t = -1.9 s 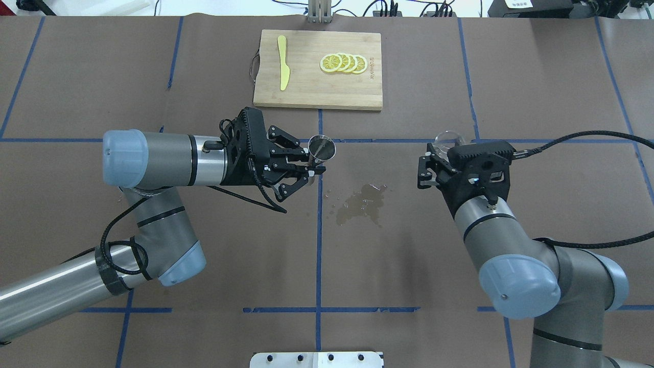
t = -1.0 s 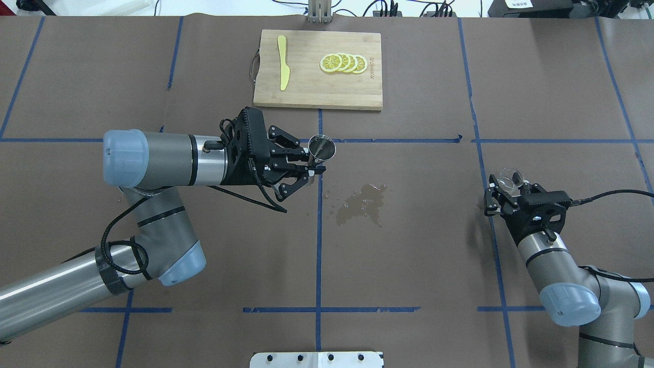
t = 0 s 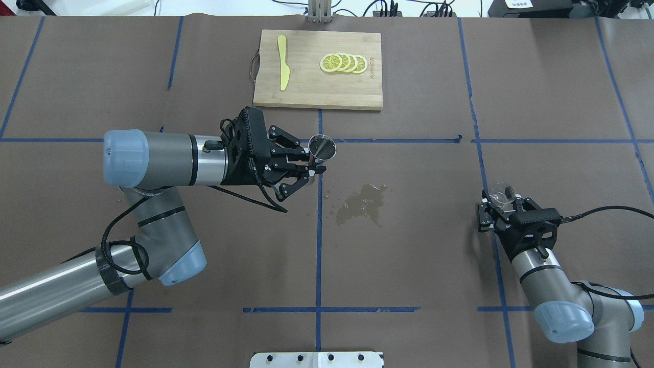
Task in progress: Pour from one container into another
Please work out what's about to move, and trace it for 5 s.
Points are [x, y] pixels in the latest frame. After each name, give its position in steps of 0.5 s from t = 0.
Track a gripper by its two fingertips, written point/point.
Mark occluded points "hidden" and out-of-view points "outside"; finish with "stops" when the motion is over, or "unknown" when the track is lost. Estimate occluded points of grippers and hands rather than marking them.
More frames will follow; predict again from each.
steel jigger: [322, 155] [322, 155] [322, 155] [322, 155] [322, 155] [322, 155] [322, 155] [322, 155] [322, 155] [321, 152] [305, 139]
robot's left gripper: [324, 161]/[326, 171] [324, 161]/[326, 171] [324, 161]/[326, 171] [324, 161]/[326, 171] [324, 161]/[326, 171] [324, 161]/[326, 171] [324, 161]/[326, 171] [324, 161]/[326, 171] [324, 160]/[326, 170] [324, 159]/[327, 169] [322, 144]/[325, 154]
robot's right gripper: [484, 191]/[504, 188] [482, 193]/[502, 190] [481, 193]/[502, 191] [479, 194]/[504, 191] [474, 197]/[512, 192] [471, 187]/[511, 182] [479, 161]/[521, 153] [542, 128]/[583, 118] outside outside outside

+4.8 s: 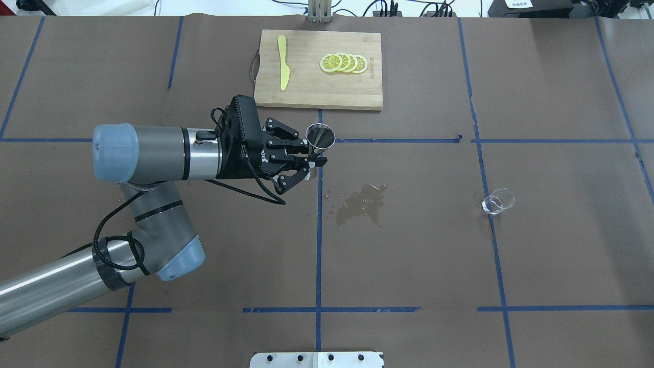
steel jigger: [320, 147] [276, 123] [230, 98] [146, 66] [110, 54] [98, 76] [85, 107] [87, 135] [103, 166] [107, 182] [112, 197]
robot's left gripper: [324, 153]/[327, 163] [308, 125]/[311, 135] [242, 102]/[246, 111] [164, 67]/[170, 74] [110, 35]/[119, 37] [109, 74]/[119, 74] [90, 102]/[101, 103] [94, 132]/[105, 134] [111, 163]/[120, 164] [110, 179]/[120, 180] [119, 195]/[128, 196]

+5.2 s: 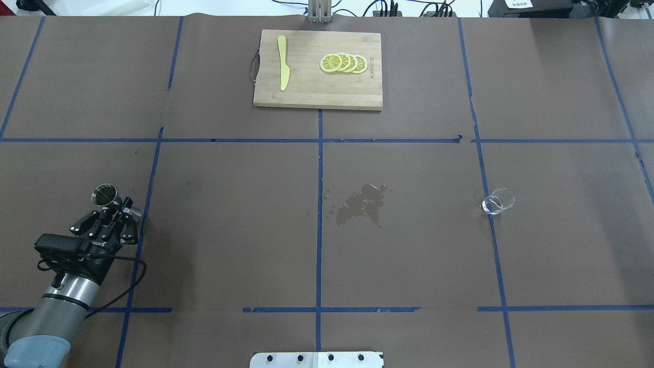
robot's left gripper: [122, 199]/[131, 200] [124, 203]/[132, 204] [123, 203]/[132, 205] [124, 204]/[132, 205] [124, 204]/[134, 206] [122, 205]/[137, 207] [115, 205]/[142, 209] [105, 202]/[143, 206] [84, 187]/[124, 190] [68, 178]/[109, 182] [102, 181]/[141, 193]

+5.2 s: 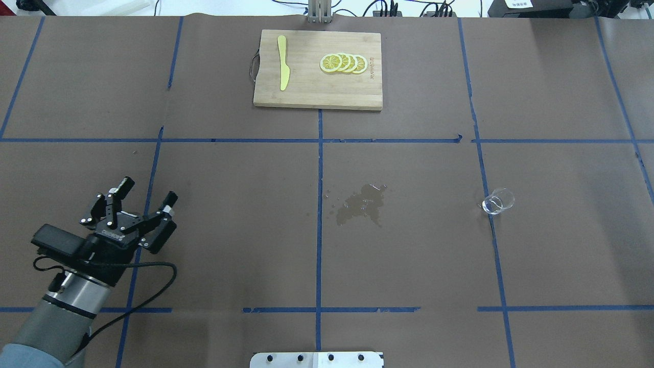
robot's left gripper: [137, 180]/[177, 194] [236, 167]/[277, 188] [255, 99]/[293, 126] [165, 24]/[201, 55] outside/[40, 5] outside outside outside outside outside outside

